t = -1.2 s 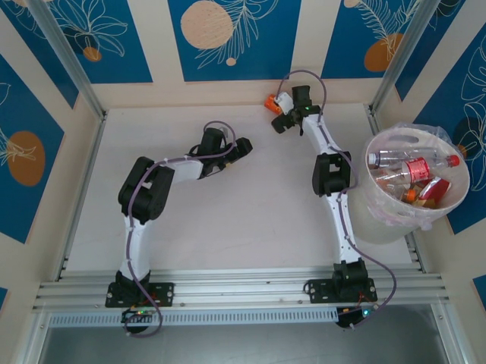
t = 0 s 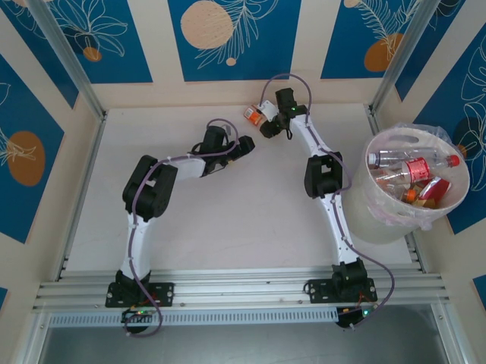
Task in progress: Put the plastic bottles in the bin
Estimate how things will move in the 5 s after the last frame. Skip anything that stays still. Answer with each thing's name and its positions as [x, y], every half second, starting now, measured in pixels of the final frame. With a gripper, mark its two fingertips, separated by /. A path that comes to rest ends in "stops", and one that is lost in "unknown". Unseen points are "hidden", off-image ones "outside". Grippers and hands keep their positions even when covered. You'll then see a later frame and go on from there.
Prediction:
orange-label plastic bottle: [257, 119] [261, 112] [289, 89] [421, 142] [440, 162] [431, 185] [424, 190] stops
robot's left gripper: [236, 155]/[253, 145] [230, 156]/[246, 147] [227, 144]/[243, 144] [232, 151]/[247, 152] [240, 153]/[255, 155] [242, 154]/[258, 155] [243, 155]/[259, 156] [241, 155]/[258, 157] [189, 147]/[215, 144] [134, 163]/[162, 157] [136, 163]/[164, 160]
robot's right gripper: [264, 131]/[271, 124] [269, 124]/[274, 119] [291, 111]/[302, 107] [394, 159]/[405, 168] [424, 184]/[430, 196] [413, 168]/[427, 195] [406, 153]/[426, 184] [384, 140]/[407, 166] [298, 129]/[325, 127] [294, 160]/[318, 156] [302, 164]/[325, 163]

